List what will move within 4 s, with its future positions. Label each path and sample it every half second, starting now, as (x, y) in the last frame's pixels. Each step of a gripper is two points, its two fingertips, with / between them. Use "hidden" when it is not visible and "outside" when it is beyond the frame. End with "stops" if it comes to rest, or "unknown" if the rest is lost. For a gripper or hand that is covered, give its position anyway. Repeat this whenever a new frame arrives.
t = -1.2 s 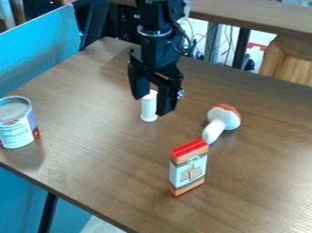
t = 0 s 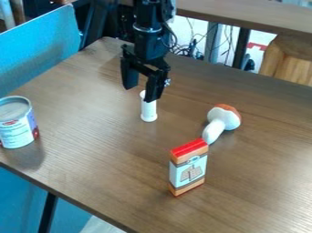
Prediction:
white plastic spool: (149, 106) (149, 105) (149, 105) (144, 101) (123, 97) (85, 93) (47, 89) (51, 88) (52, 87)
black robot gripper: (131, 88)/(151, 101) (133, 93)/(153, 106) (136, 99)/(155, 110) (134, 99)/(150, 109) (115, 96)/(129, 104) (77, 93)/(90, 100) (39, 89)/(52, 95) (41, 88)/(56, 94) (40, 81)/(57, 89)

